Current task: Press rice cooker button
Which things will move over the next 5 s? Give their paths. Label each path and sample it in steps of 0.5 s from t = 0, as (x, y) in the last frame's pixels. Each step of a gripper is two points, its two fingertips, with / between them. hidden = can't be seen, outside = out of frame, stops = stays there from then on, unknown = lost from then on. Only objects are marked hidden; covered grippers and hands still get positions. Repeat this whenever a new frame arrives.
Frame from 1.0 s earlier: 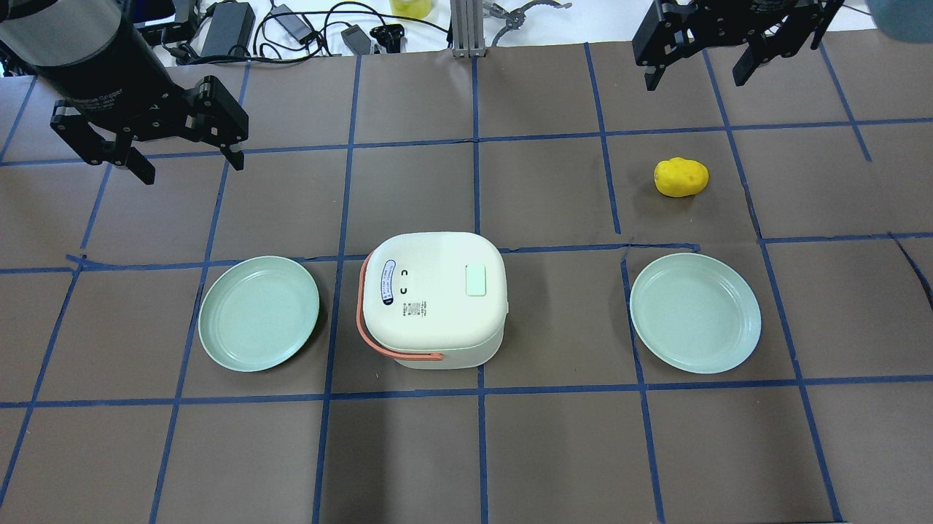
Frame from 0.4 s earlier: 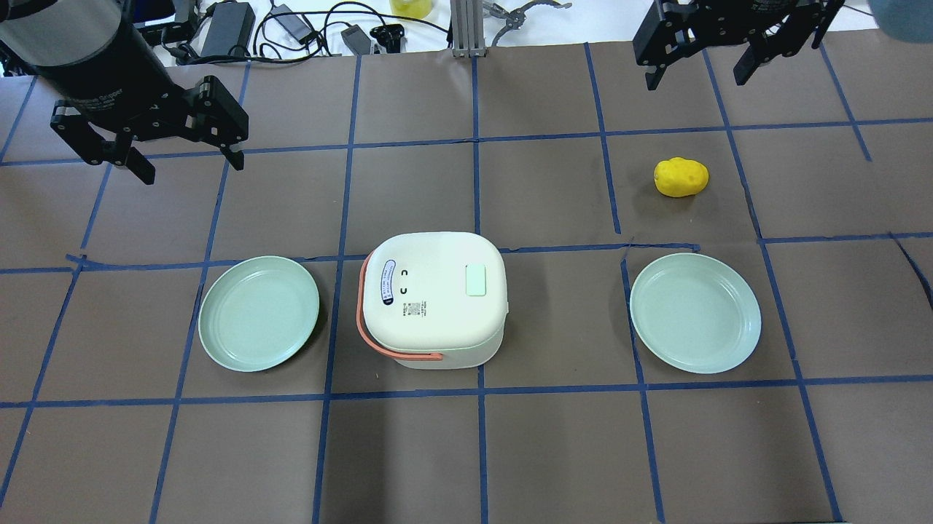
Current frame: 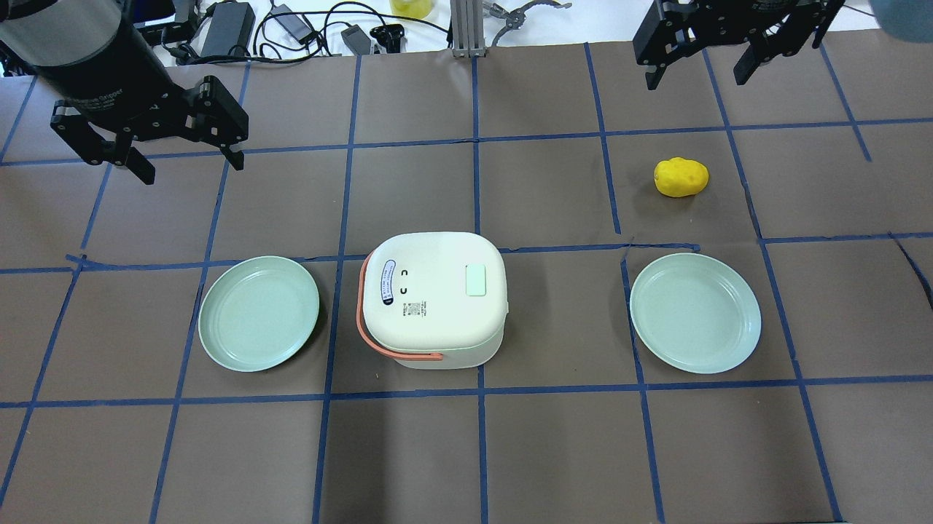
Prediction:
robot's right gripper: (654, 82)/(736, 78) (654, 82)/(736, 78) (652, 79)/(731, 76) (631, 91)/(687, 90) (574, 124)/(605, 125) (517, 181)/(523, 181) (488, 242)/(488, 242) (477, 273)/(477, 273) (477, 278)/(477, 278) (479, 283)/(479, 283) (478, 265)/(479, 265)

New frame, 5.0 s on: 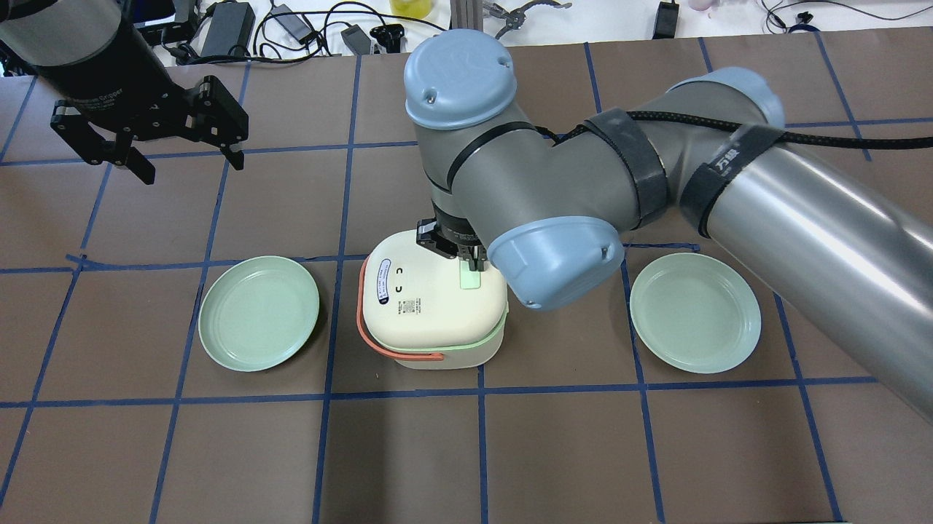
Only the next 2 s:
white rice cooker lid: (433, 288) (395, 271) (371, 263) (357, 262) (354, 262)
robot's right gripper: (478, 264)/(479, 264) (474, 221)/(511, 222) (547, 135)/(624, 137) (618, 84)/(699, 86) (647, 79)/(728, 77)

